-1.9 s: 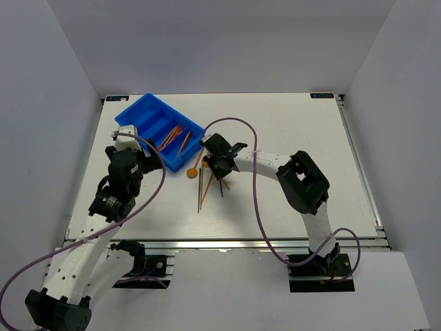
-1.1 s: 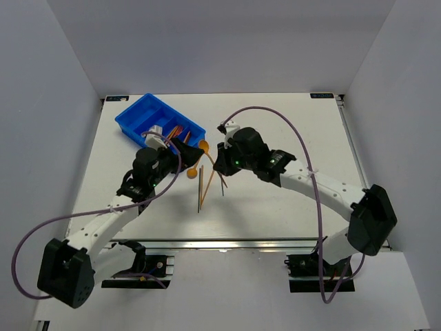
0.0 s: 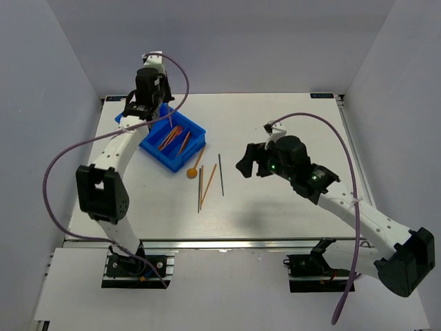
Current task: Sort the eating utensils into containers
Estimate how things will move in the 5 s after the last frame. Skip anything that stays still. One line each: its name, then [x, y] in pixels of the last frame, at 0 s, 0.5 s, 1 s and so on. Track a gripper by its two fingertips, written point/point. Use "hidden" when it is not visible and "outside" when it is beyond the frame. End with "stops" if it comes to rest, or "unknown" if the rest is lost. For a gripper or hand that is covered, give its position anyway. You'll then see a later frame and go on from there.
orange spoon: [167, 105] hidden hidden hidden [147, 116] stops
robot's left gripper: [166, 88]/[168, 88] [147, 84]/[150, 85] [128, 85]/[130, 85] [123, 95]/[139, 97] [105, 67]/[129, 64] [113, 111]/[133, 99] [186, 141]/[203, 142] [195, 157]/[208, 160] [193, 160]/[204, 163] [196, 160]/[205, 162] [205, 161]/[208, 162]
robot's right gripper: [237, 165]/[256, 160] [244, 186]/[261, 179] [240, 192]/[257, 186] [233, 186]/[251, 180] [224, 182]/[241, 177] [200, 167]/[215, 164] [245, 164]/[262, 165] [268, 172]/[285, 172] stops

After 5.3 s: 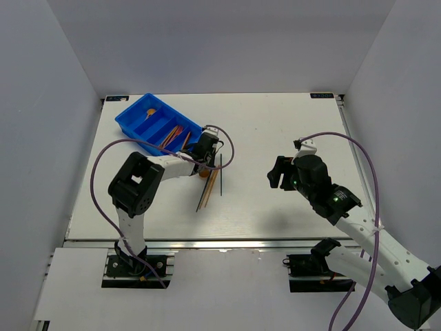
orange spoon: [207, 163] hidden hidden hidden hidden hidden [144, 116] stops
dark blue chopstick: [221, 174] [221, 174] [221, 174] [221, 174] [221, 174] [221, 174] [221, 174] [221, 174] [221, 174] [222, 175] [230, 180]
robot's left gripper: [208, 161]/[209, 162] [207, 147]/[208, 147] [151, 101]/[152, 101] [147, 104]/[147, 105] [140, 103]/[141, 103] [134, 109]/[142, 113] [117, 67]/[140, 65] [105, 133]/[127, 120] [116, 167]/[137, 156] [121, 170]/[143, 160] [128, 169]/[149, 159]
robot's right gripper: [269, 174]/[285, 174] [269, 174]/[285, 173] [270, 174]/[286, 172] [266, 176]/[282, 174] [261, 177]/[276, 175] [260, 176]/[275, 173] [247, 174]/[266, 171] [220, 157]/[229, 156] [219, 165]/[225, 164] [221, 169]/[225, 168] [225, 169]/[225, 169]

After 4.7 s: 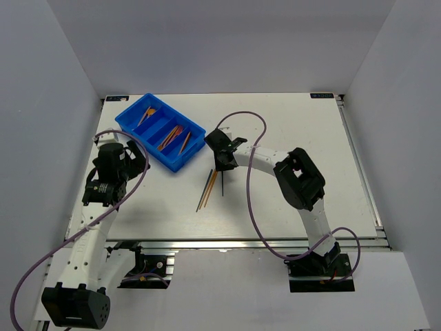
dark blue chopstick: [223, 175] [233, 183] [226, 183] [215, 171] [196, 141] hidden hidden [158, 128] stops
robot's left gripper: [121, 170]/[143, 160] [141, 168]/[161, 159] [200, 166]/[212, 161] [216, 164]/[217, 164] [179, 104]/[180, 104] [156, 93]/[157, 93] [149, 101]/[159, 104] [127, 74]/[151, 71] [120, 153]/[145, 146] [125, 159]/[149, 153] [125, 159]/[149, 153]
robot's right gripper: [221, 169]/[225, 168] [229, 173]/[229, 173] [224, 172]/[224, 172] [211, 176]/[211, 176] [228, 165]/[248, 161] [243, 181]/[263, 175] [243, 181]/[263, 175] [225, 175]/[246, 172] [217, 165]/[221, 166] [214, 174]/[218, 174] [214, 179]/[217, 179]

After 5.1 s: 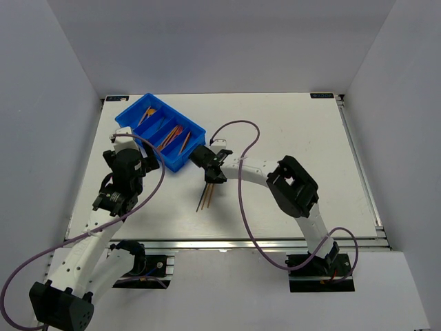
orange chopstick: [213, 186] [218, 187] [227, 189] [210, 170] [194, 143] hidden hidden hidden [158, 125] stops
orange chopstick: [208, 188] [209, 188] [209, 188] [209, 188] [209, 188] [209, 188] [209, 188] [209, 188] [209, 188] [211, 189] [217, 189]
robot's left gripper: [125, 159]/[149, 153] [129, 160]/[153, 154] [200, 164]/[214, 160] [219, 160]/[219, 160] [160, 101]/[161, 101] [151, 93]/[152, 93] [145, 101]/[150, 102] [130, 84]/[153, 81] [114, 143]/[139, 134] [123, 151]/[147, 143] [162, 152]/[182, 146]
robot's right gripper: [214, 179]/[217, 179] [218, 180]/[218, 180] [225, 177]/[225, 177] [212, 172]/[216, 171] [236, 167]/[256, 166] [244, 176]/[264, 172] [236, 179]/[256, 175] [218, 170]/[238, 168] [208, 172]/[216, 171] [209, 177]/[213, 177] [224, 185]/[224, 185]

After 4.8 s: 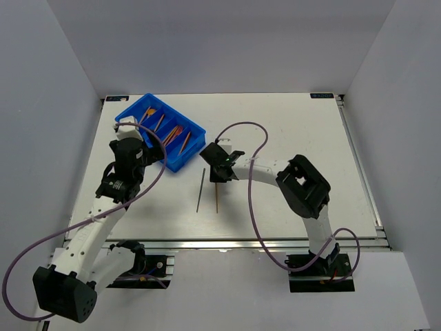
orange chopstick: [216, 190] [220, 188] hidden hidden hidden [155, 120] [156, 122] stops
dark blue chopstick: [201, 190] [201, 190] [201, 190] [201, 190] [201, 190] [201, 190] [201, 190] [201, 190] [212, 192] stops
robot's left gripper: [135, 150]/[159, 144] [203, 164]/[215, 160] [215, 159]/[215, 159] [158, 85]/[158, 85] [151, 87]/[151, 87] [144, 103]/[160, 105] [106, 77]/[134, 64] [109, 146]/[135, 137] [141, 151]/[164, 145] [198, 166]/[206, 162] [210, 164]/[210, 164]
robot's right gripper: [217, 179]/[217, 179] [216, 172]/[216, 172] [207, 172]/[221, 169] [245, 164]/[265, 165] [253, 175]/[272, 174] [244, 175]/[263, 173] [202, 172]/[220, 171] [202, 176]/[209, 176] [214, 184]/[214, 184] [210, 176]/[210, 176] [210, 176]/[210, 176]

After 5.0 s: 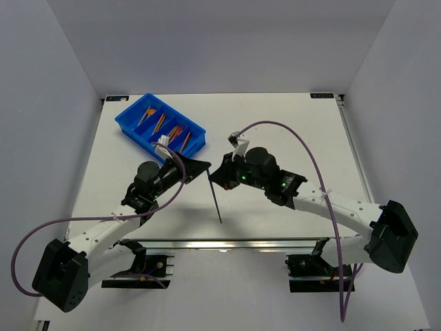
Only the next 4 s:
dark blue chopstick: [214, 194] [205, 173] hidden hidden hidden [158, 124] stops
robot's left gripper: [210, 164]/[210, 164] [201, 143]/[201, 143] [153, 75]/[153, 75] [159, 87]/[159, 87] [145, 103]/[161, 107] [117, 107]/[142, 99] [117, 171]/[140, 161] [119, 171]/[142, 161] [107, 171]/[131, 161]
robot's right gripper: [210, 176]/[210, 176] [217, 167]/[235, 164] [254, 161]/[274, 160] [248, 169]/[267, 165] [244, 168]/[263, 164] [241, 146]/[263, 141] [261, 178]/[284, 175] [280, 185]/[304, 187] [289, 177]/[313, 179]

